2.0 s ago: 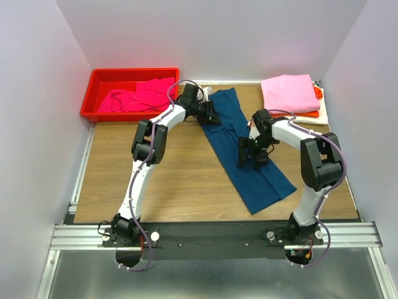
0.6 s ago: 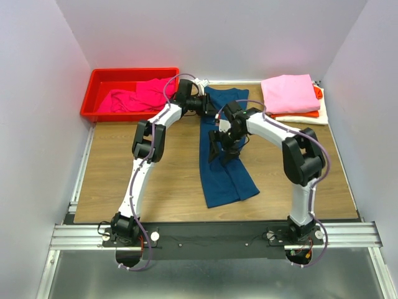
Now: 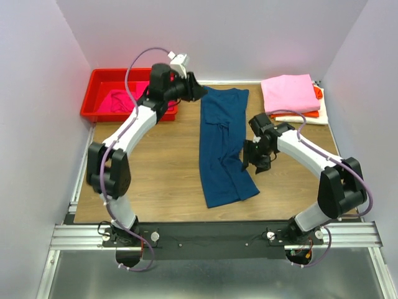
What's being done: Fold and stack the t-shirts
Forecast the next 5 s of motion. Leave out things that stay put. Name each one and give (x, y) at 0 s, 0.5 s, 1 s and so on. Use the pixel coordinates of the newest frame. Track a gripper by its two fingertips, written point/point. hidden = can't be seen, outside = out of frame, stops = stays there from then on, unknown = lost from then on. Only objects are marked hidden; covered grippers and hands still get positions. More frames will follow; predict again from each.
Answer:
dark blue printed t-shirt: (225, 148) (225, 148) (224, 148) (224, 148) (223, 148) (223, 148) (223, 152) (223, 146) (222, 139) (222, 133) (222, 129)
robot's left gripper: (201, 91)/(207, 92) (195, 155)/(201, 155) (193, 172)/(199, 172) (198, 196)/(205, 196) (199, 206)/(205, 206) (204, 207)/(204, 207) (203, 210)/(203, 210) (206, 194)/(206, 194) (201, 166)/(201, 166) (204, 142)/(204, 142) (204, 131)/(204, 131)
robot's right gripper: (242, 171)/(256, 173) (254, 188)/(263, 190) (255, 190)/(261, 191) (255, 197)/(255, 197) (253, 198)/(253, 198) (251, 200)/(251, 200) (250, 206)/(250, 206) (246, 186)/(246, 186) (244, 167)/(244, 167) (246, 144)/(246, 144) (245, 133)/(245, 133)

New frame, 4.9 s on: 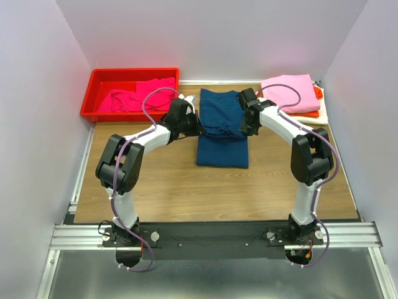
robot's left gripper: (205, 131)/(205, 131) (197, 130)/(205, 128) (191, 129)/(200, 128) (190, 149)/(198, 149) (193, 153)/(201, 153) (193, 157)/(202, 157) (191, 162)/(199, 162) (193, 163)/(200, 163) (197, 162)/(200, 162) (200, 166)/(200, 166) (196, 165)/(196, 165)
robot's right gripper: (246, 134)/(246, 134) (240, 126)/(250, 129) (243, 121)/(258, 126) (243, 151)/(254, 154) (244, 160)/(252, 162) (245, 164)/(250, 166) (245, 167)/(246, 167) (244, 167)/(244, 167) (244, 167)/(244, 167) (246, 169)/(246, 169) (251, 166)/(251, 166)

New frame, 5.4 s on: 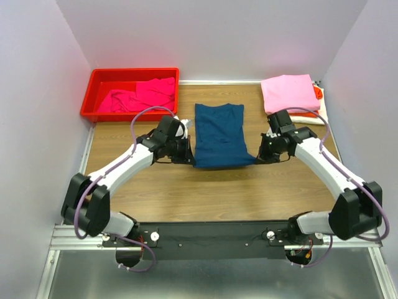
dark blue printed t-shirt: (221, 137) (221, 139) (223, 138) (222, 136) (221, 133) (220, 129) (221, 126) stops
robot's left gripper: (195, 163)/(195, 163) (197, 155)/(197, 155) (196, 142)/(196, 142) (194, 132)/(194, 132) (192, 125)/(192, 125) (190, 118)/(191, 118) (181, 111)/(191, 107) (195, 116)/(204, 114) (194, 115)/(204, 113) (196, 119)/(206, 117) (199, 122)/(200, 122)
robot's right gripper: (256, 162)/(256, 162) (261, 148)/(261, 148) (259, 132)/(259, 132) (252, 119)/(252, 119) (247, 113)/(247, 113) (244, 108)/(245, 108) (238, 101)/(255, 104) (237, 113)/(253, 116) (236, 119)/(251, 122) stops

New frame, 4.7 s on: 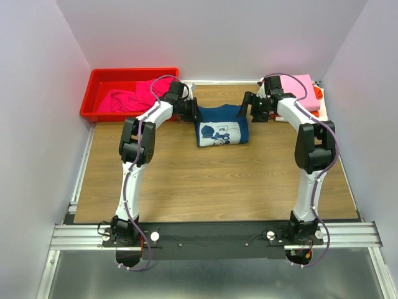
dark blue printed t-shirt: (221, 126) (221, 126) (220, 126) (220, 127) (226, 120) (247, 105) (268, 92) (278, 87) (285, 87) (291, 89) (292, 92)
robot's left gripper: (197, 120)/(202, 120) (199, 122)/(199, 122) (199, 123)/(199, 123) (199, 124)/(199, 124) (196, 125)/(198, 125) (191, 130)/(194, 129) (191, 132)/(193, 131) (191, 132)/(193, 131) (191, 132)/(193, 131) (190, 132)/(193, 132) (190, 112)/(193, 112)
robot's right gripper: (237, 116)/(251, 120) (235, 119)/(248, 124) (233, 121)/(242, 126) (223, 126)/(228, 128) (232, 122)/(232, 122) (259, 95)/(260, 95) (279, 78)/(279, 78) (289, 78)/(289, 78) (299, 77)/(299, 77) (302, 77)/(324, 78) (299, 95)/(321, 97)

